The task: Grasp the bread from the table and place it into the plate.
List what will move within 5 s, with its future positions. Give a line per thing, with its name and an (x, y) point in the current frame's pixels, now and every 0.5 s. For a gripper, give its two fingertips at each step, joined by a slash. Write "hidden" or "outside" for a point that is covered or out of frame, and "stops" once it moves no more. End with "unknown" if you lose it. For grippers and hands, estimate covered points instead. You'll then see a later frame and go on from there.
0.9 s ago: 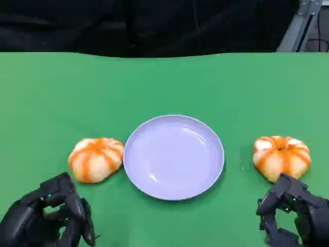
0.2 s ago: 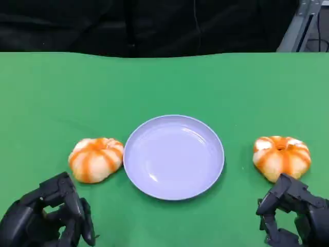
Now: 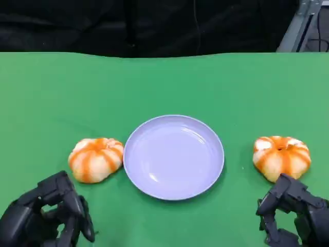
orange-striped bread roll: (96, 160) (96, 160) (96, 160) (96, 160) (96, 160) (96, 160) (96, 159) (96, 159) (95, 159) (94, 160) (110, 130)
left gripper: (76, 213)/(82, 217) (105, 231)/(108, 166) (101, 196)/(116, 137) (98, 185)/(116, 131) (89, 188)/(109, 141) (89, 185)/(109, 144) (91, 183)/(110, 145) (92, 181)/(108, 148) (94, 179)/(107, 151) (94, 179)/(105, 156) (109, 151)/(121, 128)

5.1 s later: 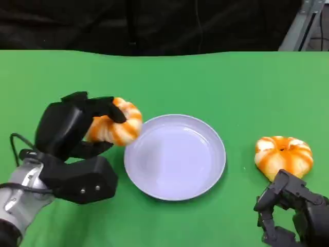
orange-striped bread roll: (114, 122) (141, 129) (155, 137) (170, 146) (182, 153) (184, 156) (184, 156) (184, 156) (188, 156) (186, 156) (185, 156)
left gripper: (113, 144)/(125, 121) (138, 150)/(152, 128) (149, 156)/(167, 134) (161, 161)/(182, 141) (172, 166)/(193, 141) (183, 169)/(192, 119) (183, 165)/(190, 114) (181, 162)/(190, 110) (150, 142)/(169, 110) (125, 153)/(155, 143) (98, 188)/(116, 196)

